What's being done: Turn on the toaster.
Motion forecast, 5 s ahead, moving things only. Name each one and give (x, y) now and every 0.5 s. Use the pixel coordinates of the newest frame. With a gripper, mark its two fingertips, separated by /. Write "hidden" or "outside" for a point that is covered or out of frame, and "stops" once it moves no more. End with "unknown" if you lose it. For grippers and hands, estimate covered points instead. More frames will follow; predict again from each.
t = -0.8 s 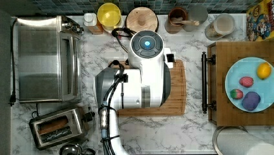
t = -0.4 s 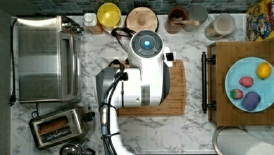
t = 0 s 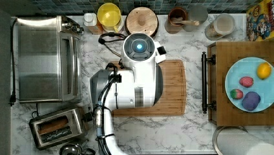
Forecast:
gripper: (137, 71)/(134, 70) (122, 75)/(118, 75) (110, 86)/(105, 87) (103, 100)/(99, 101) (101, 111)/(97, 112) (95, 112)/(91, 113) (90, 115)/(86, 116) (90, 117)/(87, 118) (89, 115)/(85, 116) (90, 115)/(87, 116) (92, 113)/(89, 114)

